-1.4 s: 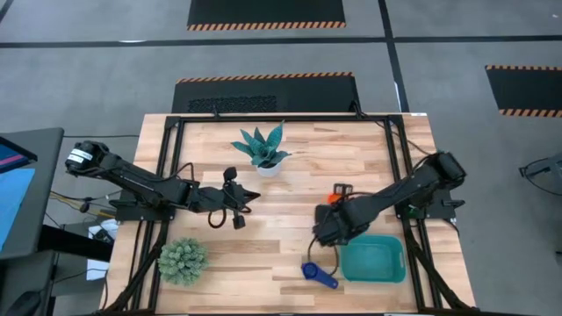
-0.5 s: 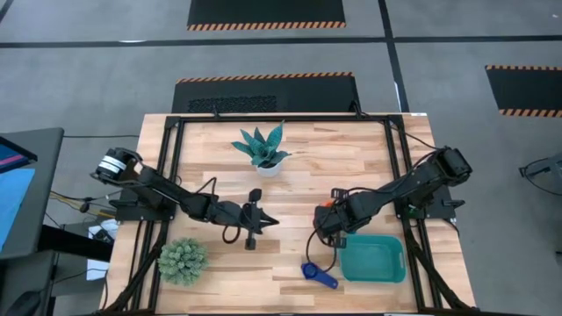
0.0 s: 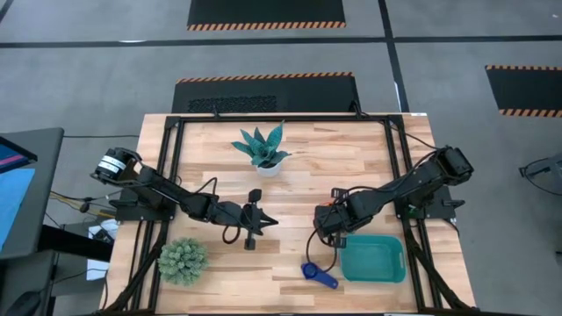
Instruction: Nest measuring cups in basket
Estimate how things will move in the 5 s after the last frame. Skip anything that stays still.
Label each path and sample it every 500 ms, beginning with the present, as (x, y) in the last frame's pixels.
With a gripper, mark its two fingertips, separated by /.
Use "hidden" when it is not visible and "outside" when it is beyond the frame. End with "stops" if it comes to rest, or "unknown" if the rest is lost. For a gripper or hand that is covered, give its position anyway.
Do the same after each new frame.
blue measuring cup: (318, 275) (318, 275) (318, 275) (319, 274) (320, 272) (321, 271) (326, 225) (331, 218) (335, 215) stops
robot's right gripper: (329, 223)/(330, 217) (312, 243)/(313, 234) (306, 278)/(304, 270) (313, 286)/(311, 278) (315, 284)/(314, 278) (310, 279)/(310, 279) (307, 246)/(307, 246) (331, 217)/(331, 217) (332, 220)/(332, 218) stops

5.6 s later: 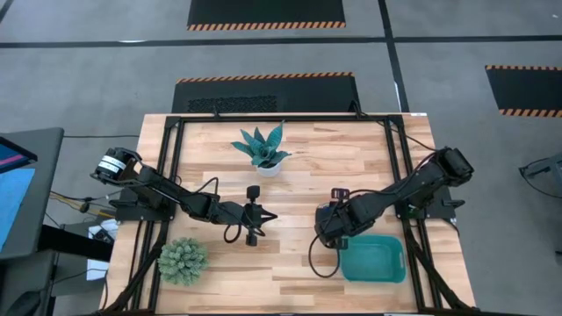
robot's left gripper: (277, 216)/(277, 216) (277, 215)/(277, 215) (276, 213)/(276, 213) (287, 200)/(287, 200) (307, 187)/(307, 187) (321, 200)/(319, 203) (318, 210)/(311, 216) (310, 207)/(307, 212) (322, 215)/(316, 220) stops
robot's right gripper: (330, 224)/(330, 212) (331, 213)/(332, 201) (352, 205)/(354, 196) (358, 190)/(360, 184) (374, 192)/(376, 187) (377, 194)/(379, 188) (378, 198)/(380, 192) (373, 222)/(374, 216) (374, 220)/(375, 214) (369, 215)/(370, 209) (369, 215)/(370, 209)

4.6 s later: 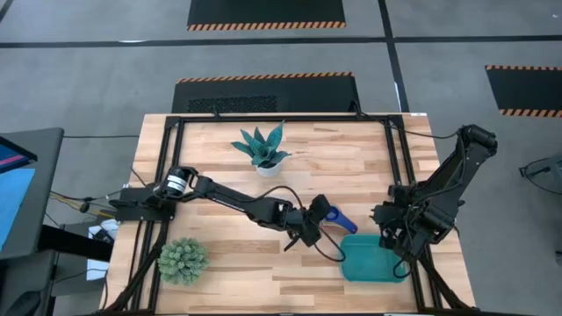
spiky plant in white pot: (263, 152) (263, 152) (262, 151) (259, 147) (255, 143) (253, 140) (253, 140) (253, 140) (253, 140) (255, 140) (262, 140)
robot's left gripper: (326, 212)/(318, 218) (327, 213)/(318, 220) (312, 191)/(305, 198) (282, 162)/(280, 174) (252, 156)/(253, 168) (234, 160)/(238, 172) (225, 150)/(228, 154) (234, 161)/(234, 161) (230, 151)/(230, 151) (242, 148)/(242, 148) (252, 155)/(252, 155)
robot's right gripper: (369, 215)/(370, 209) (369, 215)/(370, 209) (362, 209)/(364, 203) (338, 195)/(339, 189) (336, 183)/(337, 177) (330, 180)/(330, 174) (325, 183)/(325, 177) (331, 184)/(332, 178) stops

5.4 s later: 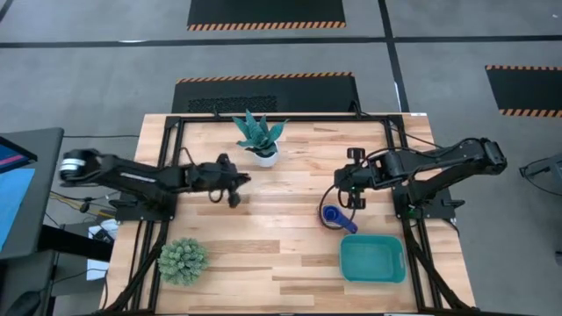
robot's left gripper: (251, 178)/(251, 178) (259, 189)/(259, 189) (261, 191)/(261, 191) (260, 190)/(260, 190) (260, 186)/(260, 186) stops
robot's right gripper: (340, 182)/(340, 176) (334, 202)/(334, 197) (333, 210)/(334, 198) (330, 213)/(330, 200) (329, 212)/(330, 199) (328, 215)/(328, 203) (328, 219)/(327, 208) (326, 221)/(325, 212) (325, 218)/(324, 213) (325, 210)/(325, 206) (327, 209)/(327, 204)

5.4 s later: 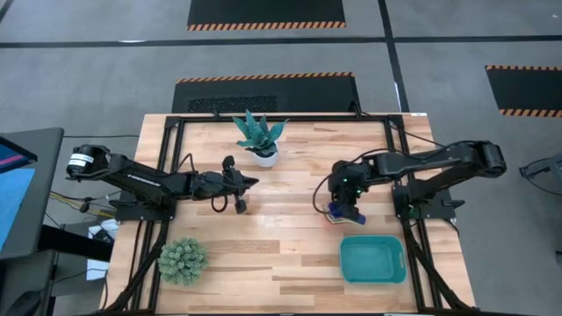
blue measuring cup: (345, 213) (367, 226) (378, 250) (370, 262) stops
multicolored nested measuring cups: (341, 214) (358, 228) (369, 251) (364, 264) stops
robot's left gripper: (258, 180)/(258, 180) (258, 178)/(258, 178) (258, 179)/(258, 179) (259, 180)/(259, 180) (259, 182)/(259, 182) (259, 181)/(259, 181) (259, 180)/(259, 180) (243, 166)/(243, 166) (238, 174)/(238, 174) (233, 170)/(233, 170) (223, 170)/(223, 170)
robot's right gripper: (332, 206)/(332, 201) (351, 213)/(350, 207) (365, 245)/(363, 239) (357, 257)/(356, 251) (360, 261)/(358, 253) (363, 263)/(360, 250) (369, 256)/(367, 244) (355, 251)/(353, 240) (362, 243)/(353, 232) (362, 231)/(354, 220) (362, 224)/(355, 213)

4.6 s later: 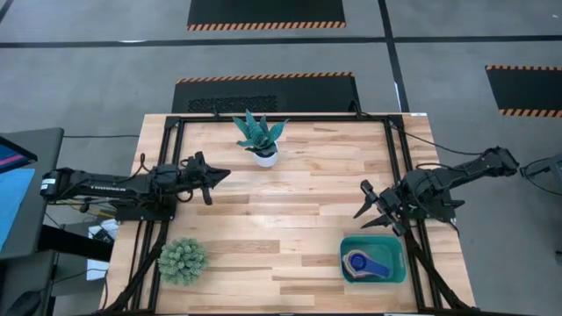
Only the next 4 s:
robot's left gripper: (230, 171)/(230, 171) (222, 170)/(222, 170) stops
robot's right gripper: (361, 228)/(354, 218) (362, 221)/(355, 211) (361, 211)/(355, 200) (357, 206)/(353, 195) stops

